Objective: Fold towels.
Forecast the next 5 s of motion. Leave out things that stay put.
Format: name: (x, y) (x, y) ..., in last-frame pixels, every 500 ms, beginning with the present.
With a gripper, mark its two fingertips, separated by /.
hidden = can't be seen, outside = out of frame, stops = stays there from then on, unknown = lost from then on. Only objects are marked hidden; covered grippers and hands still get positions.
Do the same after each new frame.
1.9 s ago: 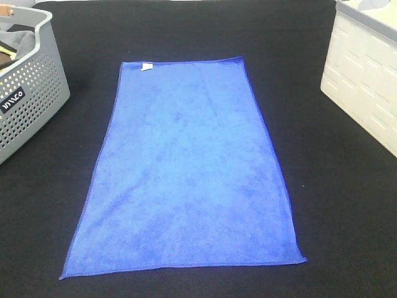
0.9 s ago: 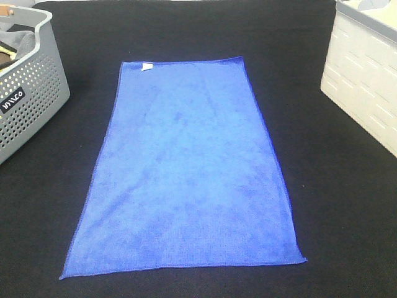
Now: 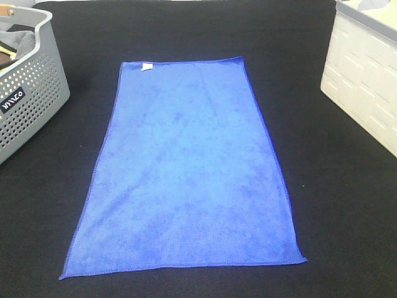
left gripper: outside outside outside outside outside outside (43, 200)/(2, 219) (67, 213)/(30, 231) (88, 227)/(50, 242) (118, 223)/(79, 234) (121, 226)/(100, 232)
right gripper: outside outside outside outside outside outside (349, 198)/(392, 216) (324, 208)/(369, 224) (301, 215)/(341, 232) (279, 215)/(311, 233) (275, 222)/(291, 233)

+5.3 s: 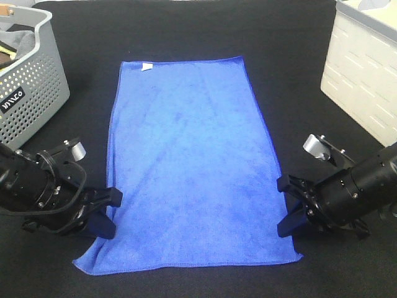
blue towel: (189, 173) (188, 183) (189, 201) (184, 174) (179, 133) (179, 117) (180, 112) (179, 116) stops
left gripper: (114, 232)/(109, 234) (99, 268)/(95, 272) (89, 289)/(86, 294) (101, 224)/(97, 228) (105, 110)/(101, 113) (123, 70)/(120, 73) (127, 66)/(124, 69) (136, 72)/(102, 81) (122, 95)/(92, 104) (110, 118)/(77, 129) (110, 137)/(82, 147)
right gripper: (279, 230)/(282, 233) (288, 245)/(292, 249) (303, 286)/(306, 291) (288, 191)/(292, 196) (261, 100)/(264, 103) (248, 79)/(251, 81) (240, 76)/(243, 79) (227, 80)/(258, 94) (235, 87)/(268, 103) (246, 101)/(279, 119) (243, 123)/(273, 137)

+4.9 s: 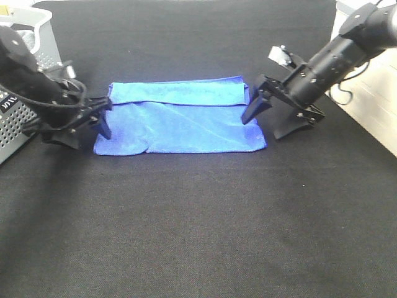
blue towel: (180, 117) (180, 117) (181, 117) (182, 131) (184, 155) (187, 143) (187, 129) (187, 131) stops
left gripper: (109, 137)/(78, 147) (113, 140)/(93, 147) (117, 143)/(109, 147) (109, 159)/(106, 162) (95, 184)/(90, 187) (102, 150)/(98, 152) (112, 118)/(109, 120) (124, 118)/(101, 125) (126, 127)/(91, 134) (125, 128)/(90, 136) (128, 128)/(98, 136)
right gripper: (243, 121)/(276, 137) (243, 128)/(264, 139) (243, 136)/(251, 141) (254, 154)/(258, 157) (273, 179)/(277, 182) (273, 144)/(276, 147) (265, 116)/(268, 119) (256, 123)/(277, 132) (254, 117)/(285, 132) stops

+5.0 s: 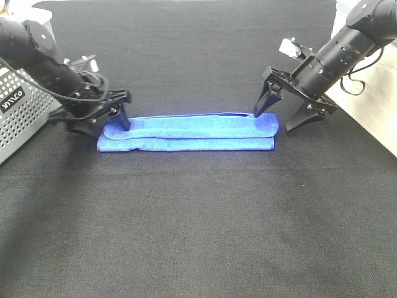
blue towel: (188, 132) (185, 131) (155, 120) (183, 124) (194, 127) (195, 129) stops
left gripper: (128, 128)/(98, 136) (119, 129)/(113, 130) (98, 92)/(94, 94) (176, 99)/(171, 101) (219, 91)/(199, 95) (236, 38)/(196, 57) (136, 9)/(109, 6) (161, 4)/(128, 20) outside outside outside
right gripper: (255, 115)/(287, 130) (255, 116)/(287, 130) (254, 116)/(287, 131) (254, 115)/(286, 131) (252, 108)/(284, 126) (241, 82)/(271, 107) (164, 71)/(194, 95) (198, 100)/(223, 122) (227, 71)/(256, 94) (257, 39)/(291, 62) (314, 10)/(345, 27)

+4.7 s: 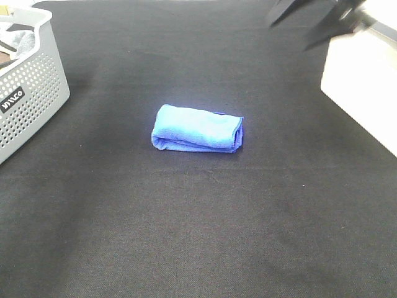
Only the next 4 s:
right gripper: (270, 24)/(306, 47) (347, 0)/(373, 12) outside outside outside outside outside outside outside

